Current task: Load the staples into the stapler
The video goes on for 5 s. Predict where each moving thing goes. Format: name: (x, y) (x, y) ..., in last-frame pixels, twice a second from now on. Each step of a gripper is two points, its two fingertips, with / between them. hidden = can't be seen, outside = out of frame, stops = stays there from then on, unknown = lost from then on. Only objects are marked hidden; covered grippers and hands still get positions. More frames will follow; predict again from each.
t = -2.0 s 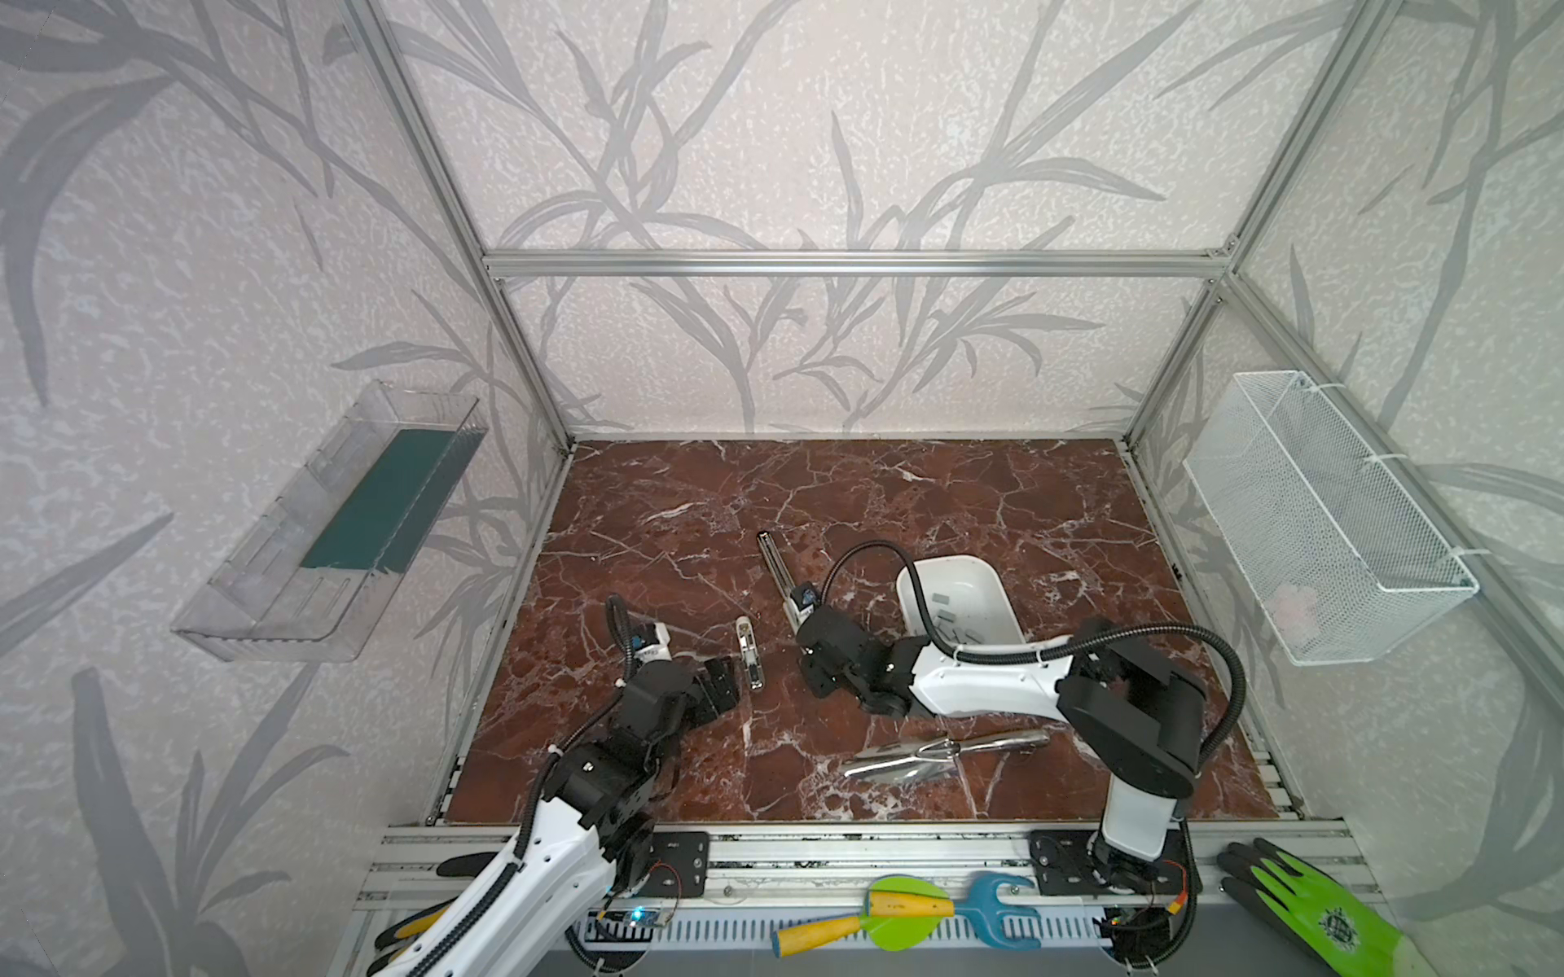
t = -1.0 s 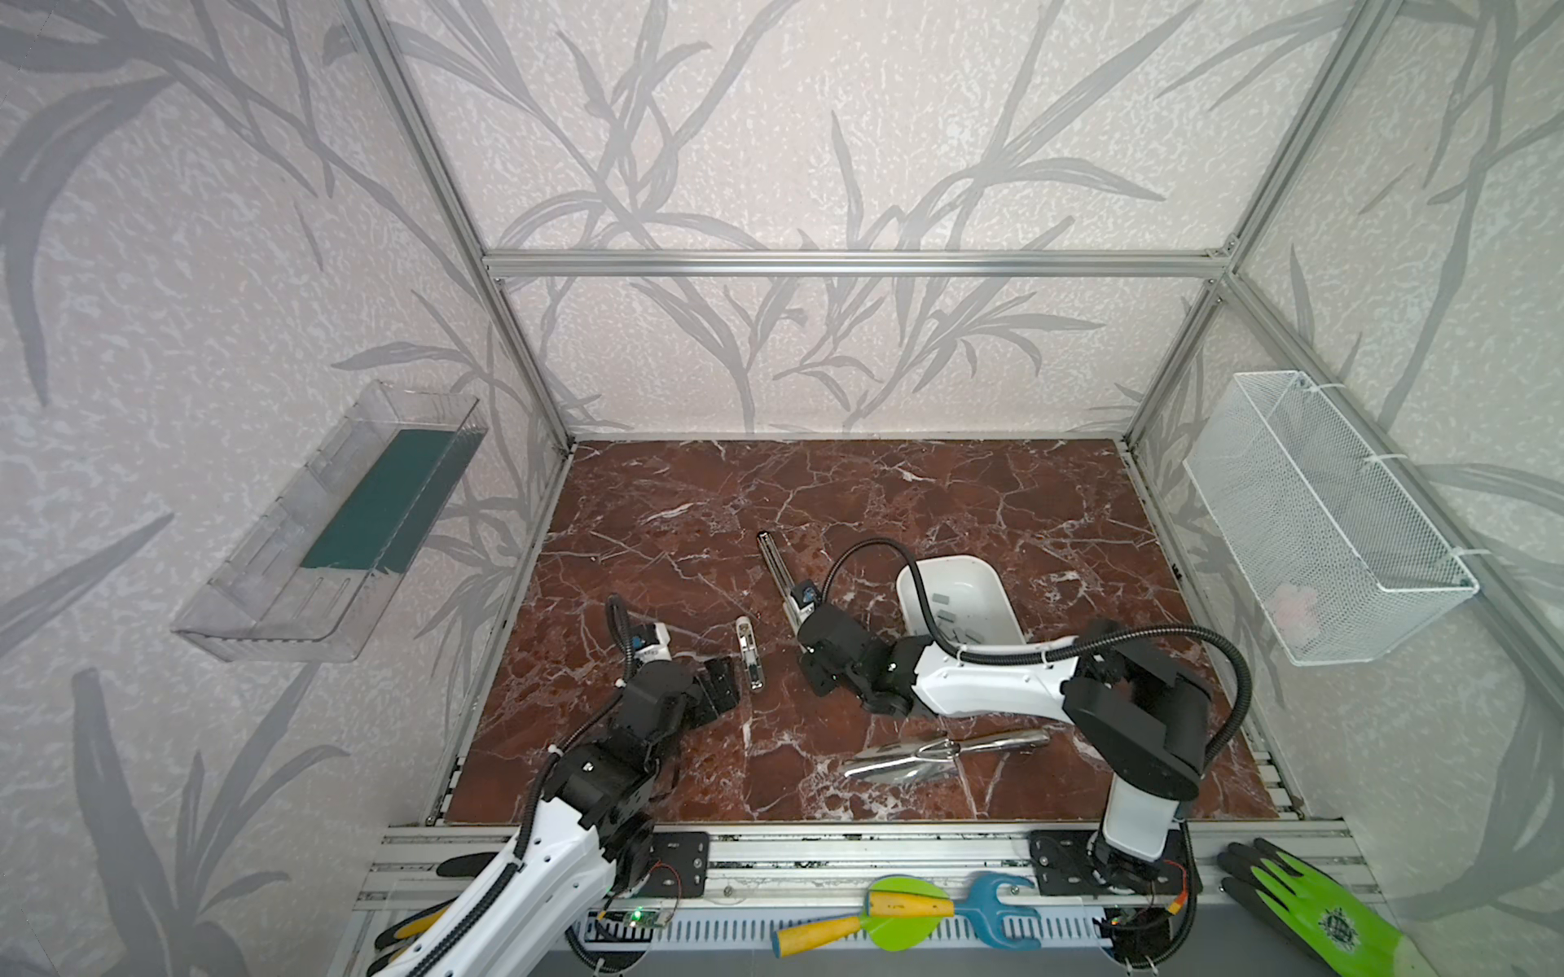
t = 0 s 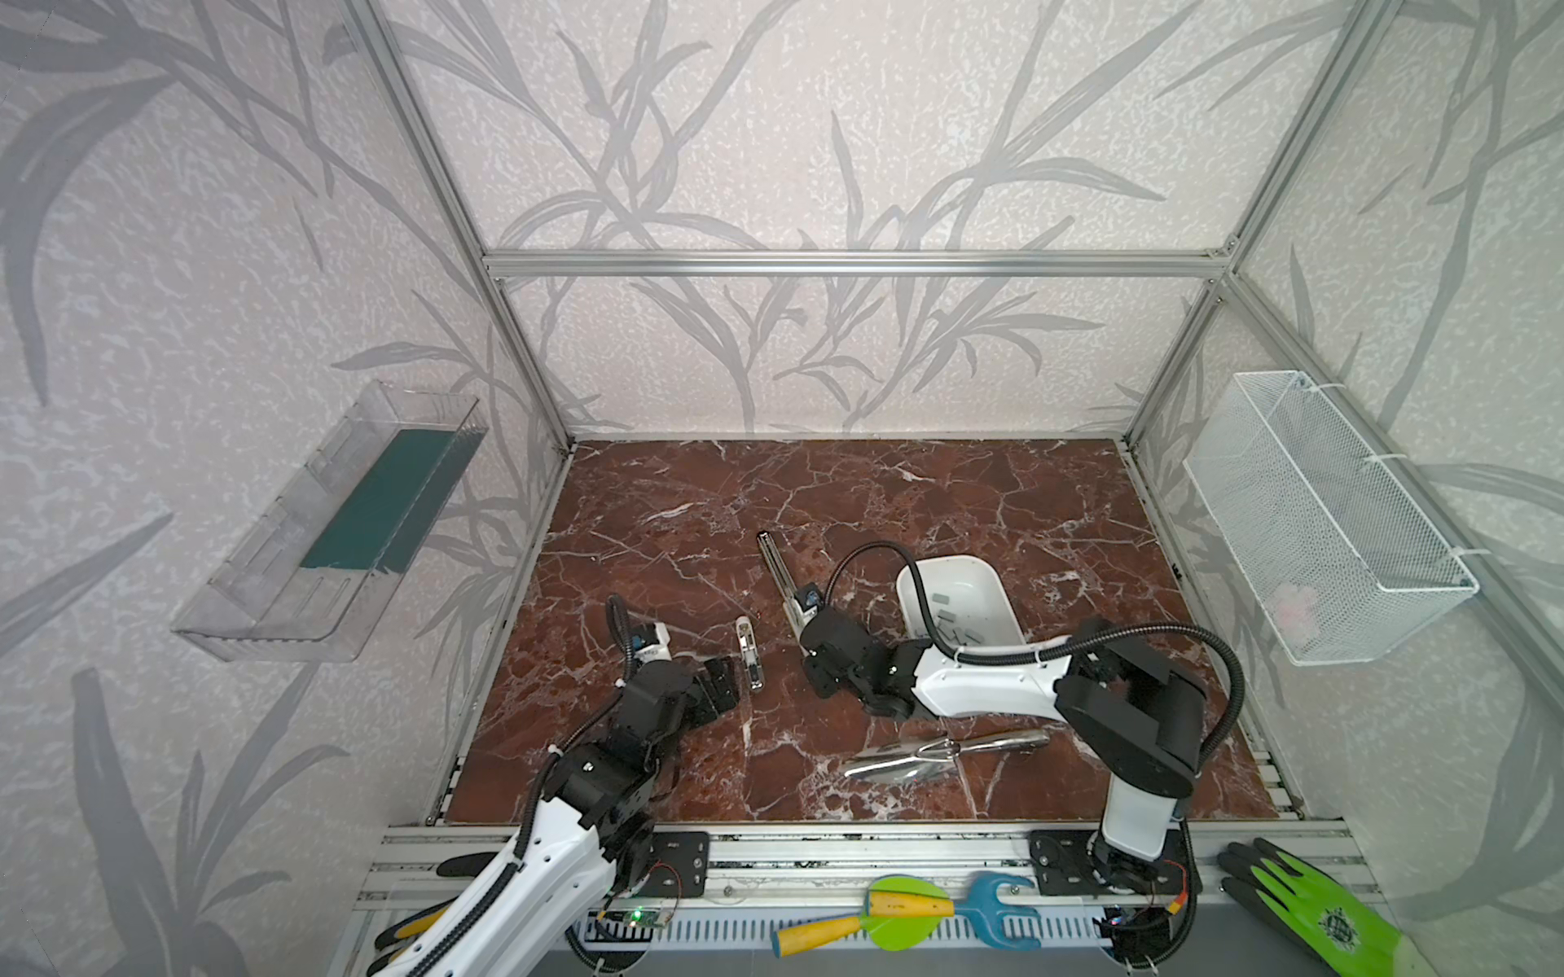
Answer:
robot's left gripper: (675, 684)/(730, 662) (675, 684)/(730, 662) (675, 684)/(730, 662) (675, 684)/(730, 662) (675, 684)/(730, 662) (676, 684)/(730, 662) (676, 684)/(730, 662) (676, 684)/(730, 662) (676, 686)/(731, 664) (705, 644)/(759, 626) (735, 605)/(788, 590)
robot's right gripper: (814, 645)/(820, 641) (813, 642)/(819, 638) (810, 644)/(816, 639) (811, 647)/(817, 643) (811, 647)/(817, 643) (811, 651)/(818, 648) (814, 655)/(820, 652) (814, 665)/(829, 656) (860, 610)/(884, 601) (965, 615)/(990, 614) (942, 607)/(960, 605)

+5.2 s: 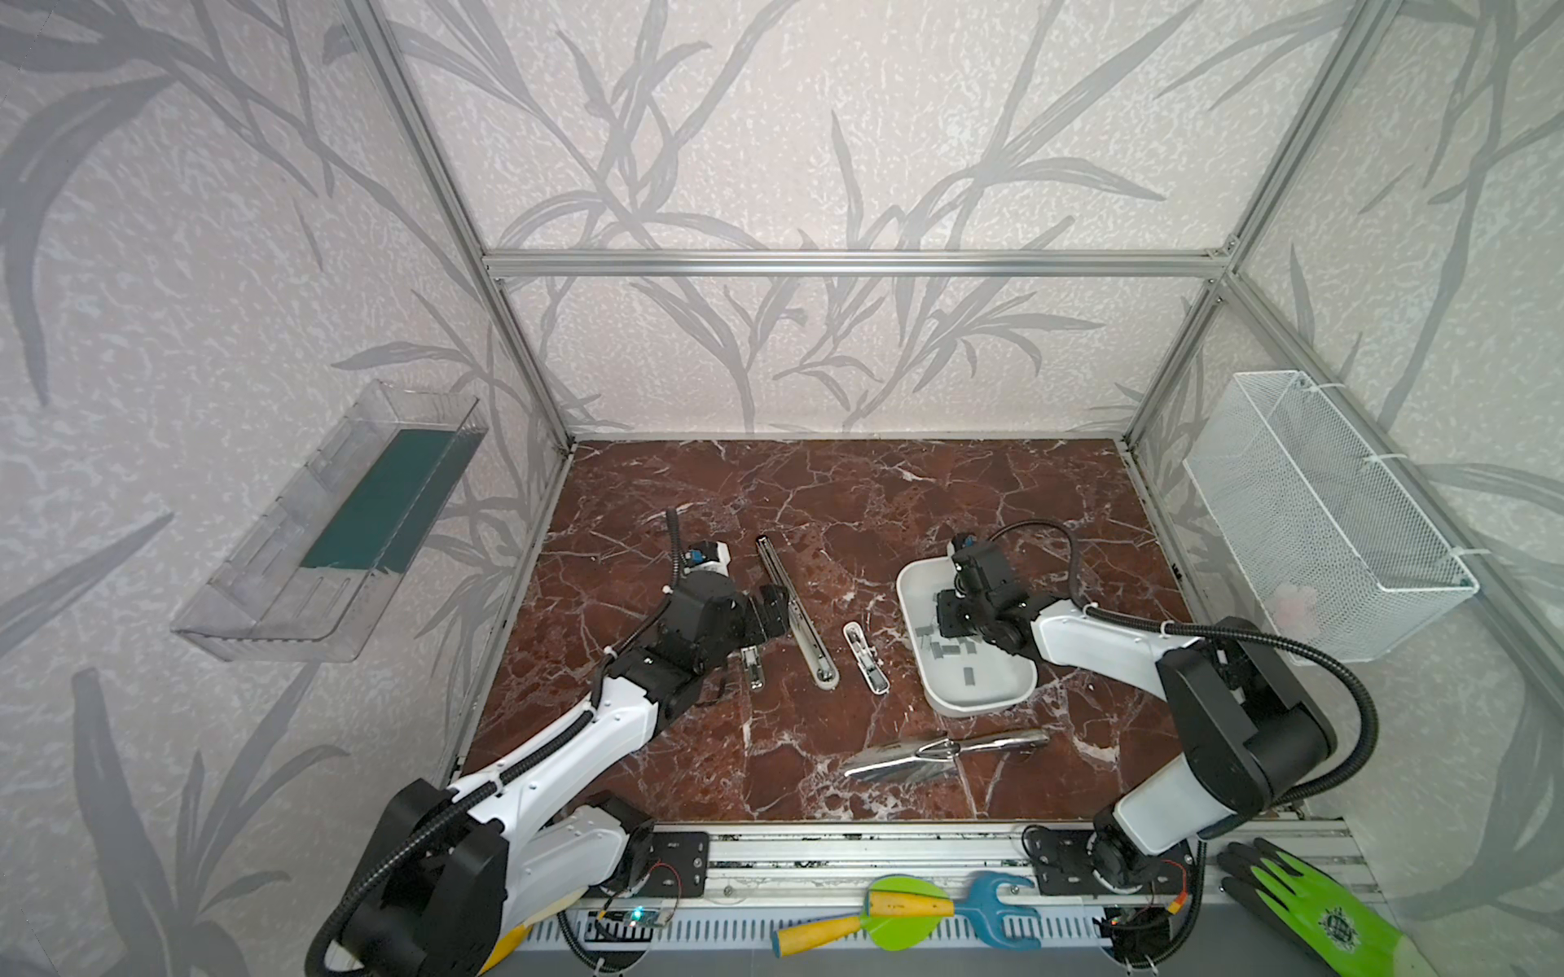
robot's left gripper: (732, 605)/(786, 592) (728, 601)/(782, 588) (725, 600)/(780, 587) (722, 599)/(777, 586) (718, 602)/(773, 590) (712, 603)/(768, 590) (712, 604)/(768, 592) (713, 605)/(769, 592) (710, 618)/(767, 603) (710, 675)/(752, 643) (759, 683)/(799, 656)
robot's right gripper: (940, 608)/(958, 606) (944, 615)/(961, 614) (939, 619)/(960, 618) (942, 614)/(964, 614) (943, 610)/(968, 610) (946, 606)/(962, 606) (942, 601)/(957, 601) (945, 602)/(954, 602) (959, 602)/(966, 602) (924, 603)/(932, 602) (894, 614)/(902, 612)

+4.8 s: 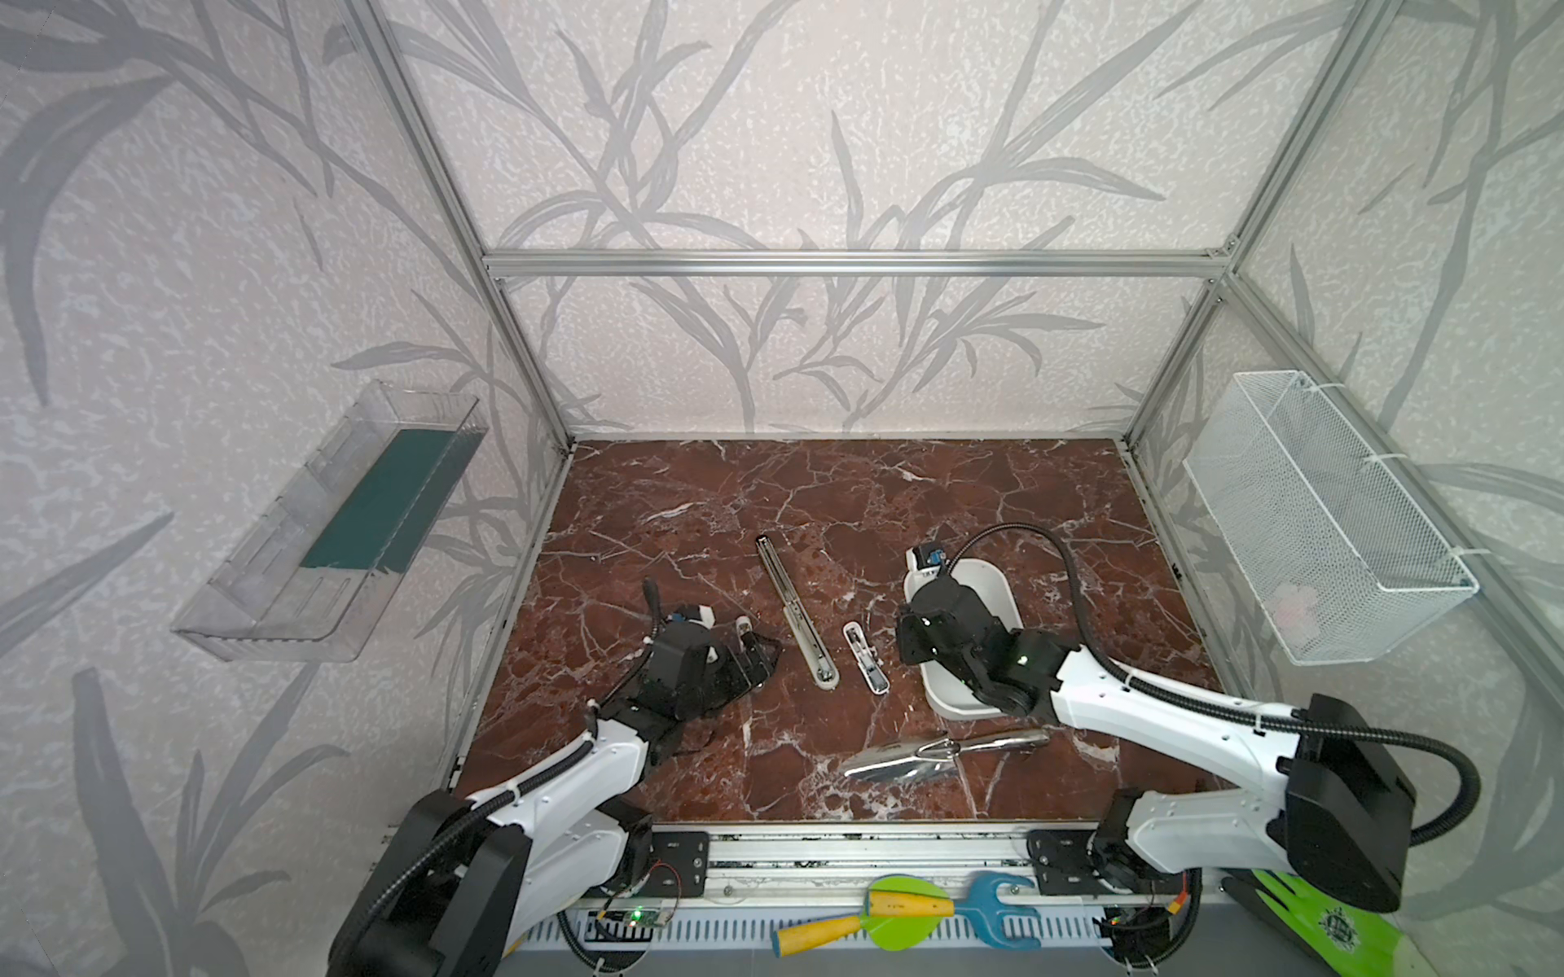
robot's left gripper: (740, 676)/(780, 647) (767, 683)/(807, 658) (727, 638)/(773, 613) (664, 644)/(712, 612) (642, 662)/(693, 629) stops
robot's right gripper: (899, 610)/(907, 608) (900, 615)/(909, 612) (868, 609)/(877, 604) (805, 605)/(812, 598) (771, 614)/(775, 609) (781, 612)/(788, 605) (841, 581)/(856, 573) (850, 607)/(868, 595) stops

